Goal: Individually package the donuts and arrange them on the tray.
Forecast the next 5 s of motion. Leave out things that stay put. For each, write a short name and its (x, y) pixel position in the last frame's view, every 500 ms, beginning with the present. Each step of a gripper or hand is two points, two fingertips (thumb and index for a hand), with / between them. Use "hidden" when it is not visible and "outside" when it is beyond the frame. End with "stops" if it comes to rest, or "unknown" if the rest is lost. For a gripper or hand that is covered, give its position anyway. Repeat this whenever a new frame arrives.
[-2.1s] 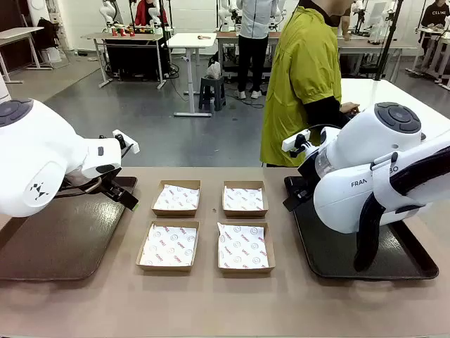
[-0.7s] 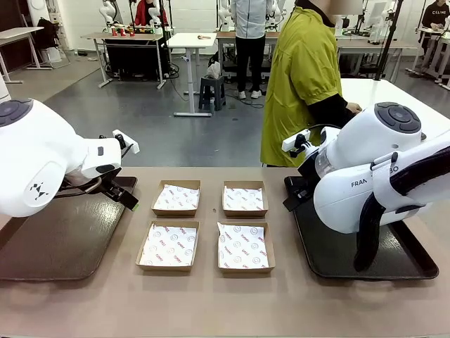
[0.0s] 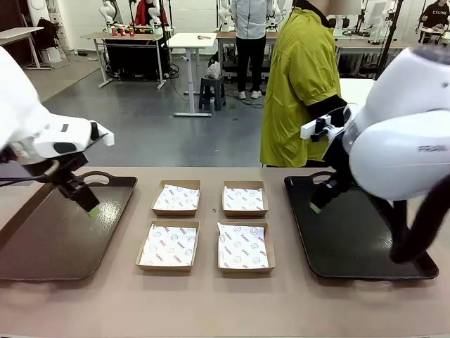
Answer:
small black serving tray: hidden hidden hidden (374, 129) (347, 130) (296, 130) (245, 130) (218, 133) (215, 140) (209, 146) (200, 152)
chocolate sprinkled donut: hidden hidden hidden hidden (337, 118) (296, 118) (256, 119) (236, 123) (235, 129) (231, 134) (221, 138)
red glazed donut: hidden hidden hidden (350, 124) (321, 124) (276, 121) (231, 118) (207, 120) (203, 126) (197, 131) (187, 135)
purple drizzled donut: hidden hidden hidden hidden (344, 132) (288, 131) (231, 129) (200, 132) (195, 139) (188, 146) (179, 152)
yellow sprinkled donut: hidden hidden hidden hidden (361, 125) (310, 128) (259, 130) (233, 134) (232, 143) (228, 149) (220, 154)
hand on the left: outside outside outside (359, 132)/(354, 139) (311, 134)/(303, 138) (260, 129)/(252, 132) (208, 123)/(202, 125) (181, 123)/(174, 125) (173, 129)/(166, 132) (163, 134)/(156, 137) (152, 140)/(145, 143)
hand on the right: outside (356, 113)/(361, 110) (353, 111)/(358, 109) (350, 111)/(355, 110) (355, 115)/(359, 115) (318, 120)/(322, 120) (280, 124)/(285, 125) (262, 130)/(268, 131) (265, 137)/(271, 138) (263, 143)/(269, 145) (254, 147)/(261, 149)
robot's left gripper: (98, 214)/(77, 195) (71, 212)/(50, 192) (74, 214)/(54, 195) (73, 176)/(63, 188) (34, 143)/(42, 179) (21, 166)/(27, 200) (12, 170)/(17, 205) stops
robot's right gripper: (337, 189)/(312, 207) (365, 193)/(339, 215) (361, 194)/(335, 215) (367, 196)/(350, 187) (409, 202)/(421, 175) (411, 230)/(418, 203) (412, 226)/(418, 199) stops

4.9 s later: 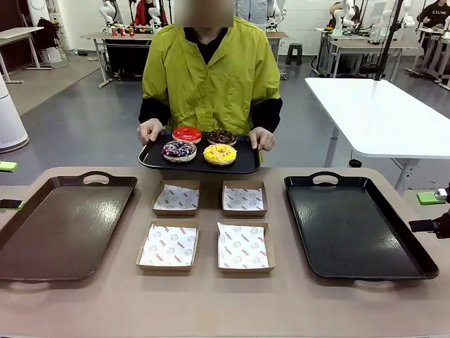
small black serving tray: (200, 151) (200, 153) (209, 145) (217, 140) (220, 137) (220, 136) (221, 134) stops
chocolate sprinkled donut: (221, 138) (221, 139) (228, 132) (234, 127) (236, 125) (236, 124) stops
red glazed donut: (187, 135) (186, 137) (194, 130) (202, 125) (205, 123) (205, 123) stops
purple drizzled donut: (179, 151) (179, 154) (188, 146) (197, 140) (201, 137) (201, 135) (204, 133) stops
yellow sprinkled donut: (220, 154) (220, 156) (228, 148) (235, 142) (238, 138) (237, 137) (238, 134) stops
hand on the left: (153, 139)/(145, 142) (152, 143)/(144, 146) (161, 136)/(154, 138) (171, 130)/(164, 133) (176, 129)/(169, 132) (176, 127)/(169, 130) (179, 126)/(172, 129) stops
hand on the right: (255, 147)/(261, 149) (254, 147)/(260, 149) (260, 140)/(266, 141) (265, 134)/(271, 135) (266, 131)/(272, 133) (266, 130)/(272, 132) (267, 130)/(273, 130) (265, 130)/(271, 129) outside outside outside
robot's right gripper: (412, 226)/(418, 199) (412, 226)/(418, 199) (412, 226)/(418, 200) (406, 216)/(409, 189) (350, 158)/(334, 130) (311, 165)/(282, 152) (301, 169)/(271, 162) (303, 167)/(272, 160) (300, 169)/(269, 163) (282, 178)/(253, 177) (281, 187)/(253, 185)

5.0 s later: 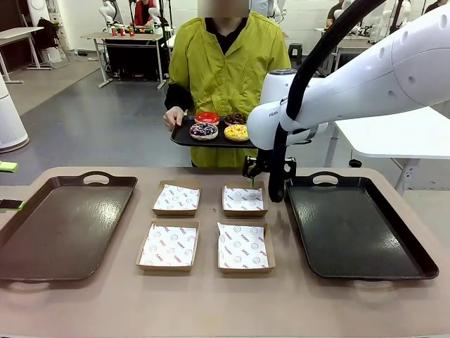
paper-lined cardboard box: (245, 199) (245, 199) (245, 199) (246, 199) (246, 194) (243, 175) (241, 155) stops
chocolate sprinkled donut: (236, 120) (236, 121) (236, 121) (235, 121) (235, 121) (235, 120) (235, 119) (233, 120) (232, 110) (225, 125) (238, 151)
hand on the left: (179, 124)/(172, 128) (179, 125)/(172, 129) (178, 125)/(172, 129) (177, 125)/(171, 128) (176, 125)/(171, 128) (177, 122)/(170, 126) (187, 113)/(181, 122) (230, 118)/(240, 120) (229, 111)/(242, 113) (235, 122)/(226, 131) (249, 145)/(241, 158)
robot's right gripper: (281, 187)/(253, 185) (280, 194)/(255, 193) (269, 197)/(266, 197) (268, 199)/(265, 199) (268, 196)/(267, 196) (268, 169)/(267, 169) (264, 147)/(264, 147) stops

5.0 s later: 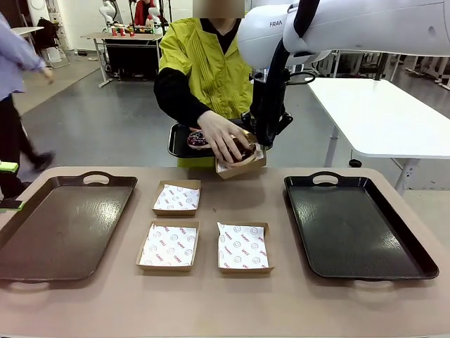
paper-lined cardboard box: (240, 156) (240, 156) (266, 146) (291, 157) (315, 167) (335, 175) (335, 175) (334, 176) (330, 181) (326, 185) (321, 189)
small black serving tray: (219, 139) (219, 139) (210, 144) (214, 141) (218, 139) (222, 136) (226, 133) stops
chocolate sprinkled donut: (238, 151) (236, 155) (259, 147) (284, 157) (308, 167) (327, 175) (327, 175) (326, 176) (323, 181) (320, 186) (314, 191)
red glazed donut: (202, 126) (202, 127) (193, 131) (197, 128) (201, 126) (205, 123) (209, 121) stops
purple drizzled donut: (201, 140) (202, 142) (193, 145) (196, 142) (200, 140) (204, 137) (208, 134) stops
hand on the left: (249, 145)/(241, 158) (166, 123)/(155, 137) (162, 138)/(158, 143) (166, 135)/(162, 140) (170, 132)/(166, 136) (175, 130)/(171, 133) (179, 127)/(175, 130) stops
hand on the right: outside outside (256, 130)/(262, 132) (260, 130)/(266, 132) (264, 130)/(270, 133) (269, 130)/(274, 132) stops
robot's left gripper: (15, 171)/(20, 205) (15, 171)/(20, 205) (36, 161)/(34, 195) (92, 126)/(70, 152) (144, 138)/(113, 149) (158, 166)/(128, 167) (168, 188)/(139, 188) (168, 190)/(140, 190) (168, 191)/(139, 191) (167, 194)/(139, 194) (168, 193)/(140, 194)
robot's right gripper: (264, 147)/(264, 147) (264, 147)/(264, 147) (287, 139)/(287, 139) (361, 150)/(361, 150) (358, 170)/(357, 170) (357, 170)/(356, 170) (357, 170)/(356, 170) (357, 170)/(356, 170) (356, 171)/(356, 171) (347, 181)/(347, 181) (339, 186)/(339, 186)

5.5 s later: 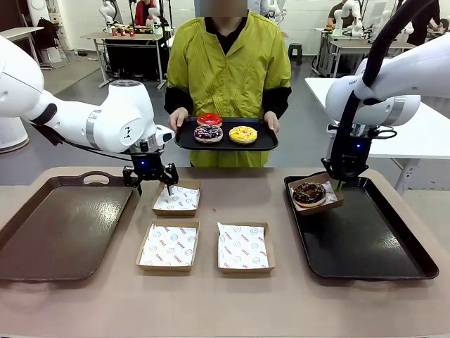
paper-lined cardboard box: (176, 198) (176, 198) (176, 198) (175, 198) (176, 187) (179, 161) (182, 150) stops
small black serving tray: (226, 134) (225, 133) (225, 133) (226, 132) (227, 130) (229, 131) (233, 133) (236, 134) (235, 134) (235, 137) (233, 139)
red glazed donut: (209, 120) (209, 120) (209, 119) (209, 118) (210, 116) (212, 118) (215, 120) (214, 108) (200, 120) (186, 151) (187, 153)
purple drizzled donut: (208, 134) (208, 133) (208, 132) (208, 132) (210, 130) (211, 132) (214, 134) (218, 136) (217, 137) (218, 139) (215, 141)
yellow sprinkled donut: (243, 134) (242, 134) (242, 133) (243, 133) (244, 131) (246, 133) (249, 134) (252, 137) stops
hand on the left: (179, 126)/(175, 130) (179, 125)/(175, 129) (179, 123)/(175, 128) (180, 121)/(176, 126) (181, 119)/(176, 125) (215, 112)/(210, 118) (229, 118)/(225, 123) (228, 104)/(225, 111) (214, 113)/(207, 119) (203, 149)/(195, 159) (193, 98)/(189, 111)
hand on the right: (271, 129)/(276, 132) (271, 129)/(276, 132) (271, 129)/(276, 132) (271, 128)/(276, 131) (272, 125)/(278, 130) (274, 127)/(279, 130) (278, 128)/(283, 131) (281, 130)/(285, 133) (278, 129)/(283, 132) stops
robot's left gripper: (168, 194)/(141, 195) (167, 196)/(146, 196) (161, 197)/(153, 197) (157, 196)/(157, 196) (156, 184)/(155, 184) (157, 156)/(156, 156) (160, 146)/(160, 146) stops
robot's right gripper: (336, 189)/(336, 189) (348, 188)/(323, 186) (346, 189)/(323, 186) (349, 187)/(321, 184) (366, 170)/(338, 158) (423, 162)/(413, 133) (426, 188)/(424, 159) (423, 192)/(422, 163) stops

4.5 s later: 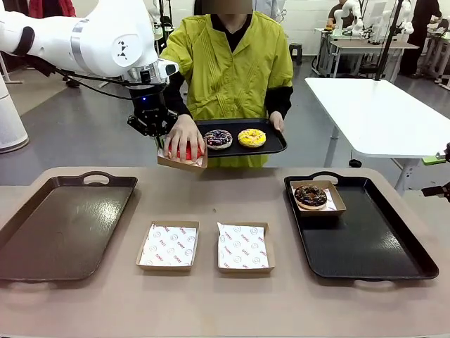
paper-lined cardboard box: (182, 151) (182, 152) (182, 152) (178, 151) (152, 148) (100, 157) (80, 169) (78, 171) (77, 173) (67, 183) (69, 188)
small black serving tray: (235, 137) (233, 139) (221, 141) (216, 142) (219, 139) (223, 138) stops
red glazed donut: (186, 151) (187, 153) (187, 153) (184, 152) (159, 149) (108, 159) (88, 171) (86, 173) (85, 175) (75, 185) (76, 190)
purple drizzled donut: (218, 139) (215, 141) (204, 141) (198, 142) (201, 139) (205, 138) stops
yellow sprinkled donut: (252, 138) (250, 139) (238, 141) (233, 142) (236, 139) (240, 138) stops
hand on the left: (203, 149)/(195, 159) (193, 98)/(189, 111) (174, 131)/(170, 134) (169, 131)/(165, 134) (172, 128)/(166, 131) (176, 130)/(171, 133) stops
hand on the right: (277, 129)/(282, 132) (276, 130)/(281, 132) (267, 134)/(272, 137) (262, 136)/(267, 139) (265, 133)/(270, 135) (270, 132)/(275, 135) (272, 132)/(277, 135) stops
robot's left gripper: (160, 146)/(160, 146) (160, 146)/(160, 146) (160, 146)/(160, 146) (160, 146)/(160, 146) (130, 134)/(130, 134) (75, 146)/(74, 146) (59, 161)/(58, 161) (59, 161)/(58, 161) (59, 163)/(58, 163) (47, 174)/(47, 174) (50, 181)/(49, 181)
robot's right gripper: (423, 191)/(422, 162) (423, 191)/(422, 162) (423, 191)/(422, 162) (423, 191)/(422, 162) (396, 171)/(386, 145) (339, 167)/(318, 149) (308, 192)/(282, 183) (306, 195)/(280, 186) (306, 196)/(280, 188) (298, 227)/(265, 223) (295, 245)/(260, 243)

